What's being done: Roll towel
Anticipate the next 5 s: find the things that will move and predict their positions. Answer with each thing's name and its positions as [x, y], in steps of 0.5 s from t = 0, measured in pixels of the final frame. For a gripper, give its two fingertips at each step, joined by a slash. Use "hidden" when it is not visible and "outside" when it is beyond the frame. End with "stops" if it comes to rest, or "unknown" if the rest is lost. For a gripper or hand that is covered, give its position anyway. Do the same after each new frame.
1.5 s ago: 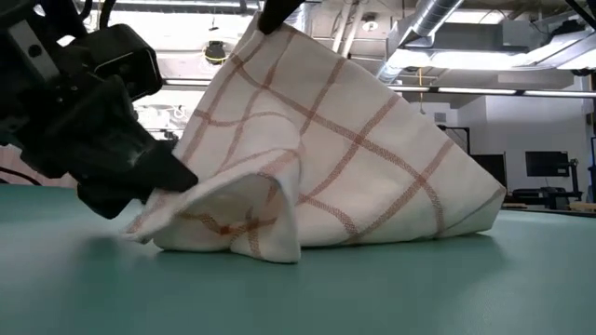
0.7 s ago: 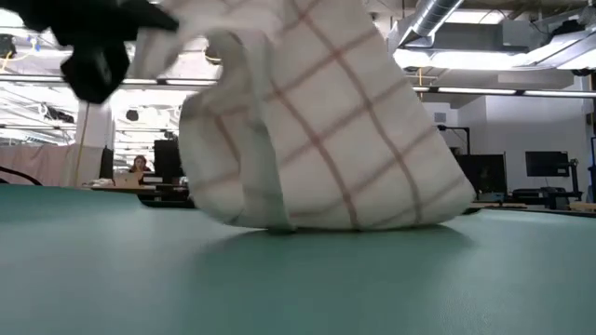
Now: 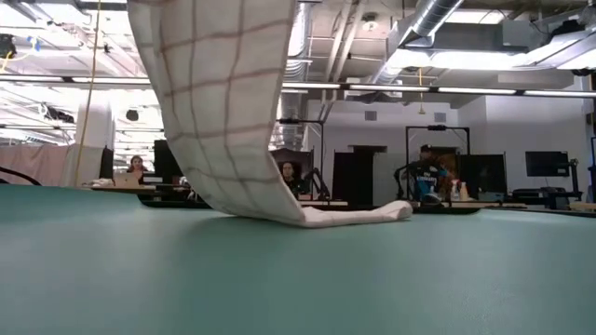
white towel with red checks: [237, 112] [249, 107] [260, 102] [272, 98] [280, 96] [288, 94] [297, 93] [311, 92] [325, 92] [324, 96] [315, 106]

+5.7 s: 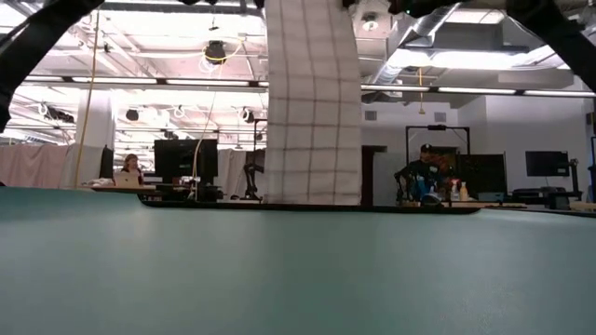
white towel with red checks: [313, 104] [322, 114] [308, 119] [294, 145] [285, 146] [290, 132] [286, 119] [274, 114] [257, 121] [260, 132] [254, 146]
left gripper: [265, 0]/[265, 0] [276, 7]/[274, 11] [275, 16]/[273, 19] [269, 60]/[266, 63] [252, 59]/[249, 63] [260, 23]/[256, 27] outside outside [132, 9]/[125, 14] outside outside
right gripper: [341, 0]/[341, 0] [337, 0]/[337, 0] [342, 13]/[341, 10] [339, 67]/[337, 63] [333, 65]/[330, 61] [340, 30]/[336, 26] outside outside outside outside [535, 17]/[525, 13]

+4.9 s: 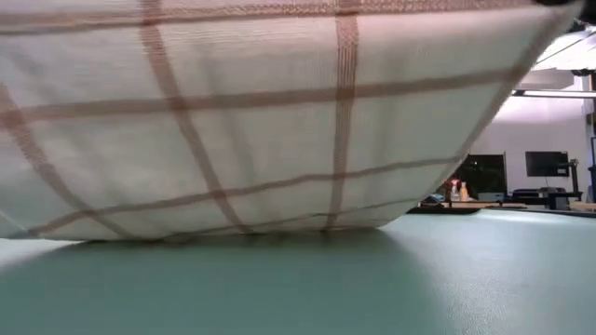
white towel with red checks: [256, 140] [247, 172] [242, 202] [244, 219] [244, 227] [244, 228] stops
left gripper: outside outside [81, 165]/[88, 155] [88, 201]/[96, 191] [94, 207]/[102, 197] [101, 212]/[109, 202] [107, 218]/[116, 208] [114, 213]/[123, 204] [124, 168]/[134, 159] [134, 123]/[144, 114] [104, 157]/[114, 149]
right gripper: [548, 4]/[537, 0] [484, 72]/[476, 65] [430, 130]/[424, 121] [421, 179]/[414, 170] [422, 218]/[414, 210] [400, 196]/[392, 187] [378, 174]/[370, 165] [364, 163]/[357, 154] [383, 195]/[374, 187] [401, 227]/[392, 220] [405, 234]/[396, 226]

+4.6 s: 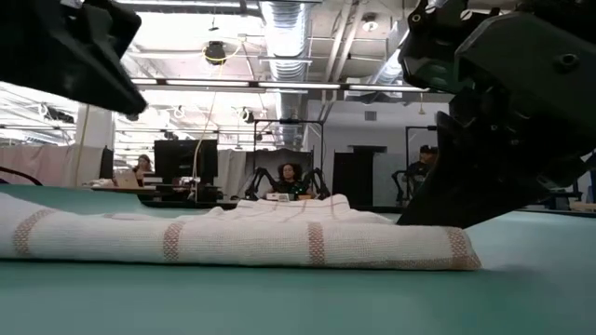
left gripper: [136, 114]/[146, 105] [96, 168]/[106, 161] [56, 221]/[65, 216] [58, 224]/[67, 219] [59, 226]/[68, 221] [60, 226]/[69, 221] [59, 226]/[69, 221] [55, 227]/[63, 222] [51, 227]/[59, 223] [40, 228]/[48, 223] [52, 198]/[61, 191]
right gripper: [405, 234]/[396, 226] [405, 234]/[396, 226] [405, 234]/[396, 226] [412, 212]/[382, 191] [440, 244]/[381, 193] [447, 283]/[390, 214] [435, 272]/[391, 206] [449, 268]/[391, 195] [436, 266]/[391, 209] [408, 261]/[407, 233] [402, 259]/[410, 237]

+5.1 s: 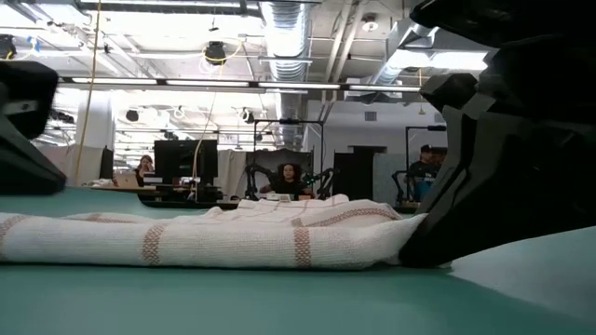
white towel with red checks: [237, 234] [247, 244] [265, 242] [262, 234] [242, 208] [247, 216] [256, 209] [259, 214] [279, 227] stops
left gripper: [56, 191]/[65, 182] [124, 229]/[133, 221] [74, 199]/[85, 191] [112, 230]/[122, 223] [107, 228]/[116, 222] [79, 214]/[88, 209] [0, 144]/[0, 138] [82, 206]/[97, 194] [132, 212]/[141, 205] [133, 214]/[141, 208] [133, 216]/[141, 210]
right gripper: [401, 259]/[410, 236] [460, 276]/[456, 249] [467, 260]/[463, 237] [460, 205]/[454, 187] [422, 182]/[415, 171] [449, 233]/[441, 224] [451, 233]/[442, 224] [451, 233]/[442, 224] [451, 232]/[442, 223] [455, 211]/[438, 189] [460, 189]/[434, 155]

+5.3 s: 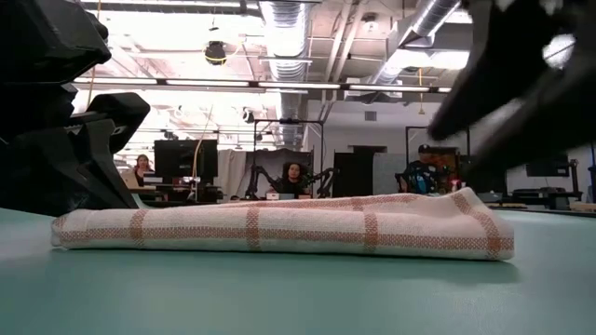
white towel with red checks: [283, 227] [285, 229] [283, 229] [273, 229] [263, 232] [268, 235] [284, 245] [275, 216] [267, 216] [259, 216] [248, 218]
left gripper: [133, 218]/[142, 212] [136, 217]/[145, 212] [138, 217]/[147, 212] [142, 212]/[150, 206] [158, 197]/[167, 190] [145, 205]/[155, 196] [149, 229]/[159, 222] [107, 233]/[117, 227] [58, 202]/[68, 196] [17, 179]/[25, 173] [6, 192]/[9, 184]
right gripper: [463, 177]/[432, 134] [468, 252]/[439, 211] [456, 249]/[446, 223] [456, 251]/[457, 229] [480, 261]/[474, 234] [498, 264]/[489, 235] [564, 276]/[540, 247] [485, 162]/[475, 144] [483, 201]/[473, 184] [477, 231]/[468, 215] [458, 229]/[449, 213]

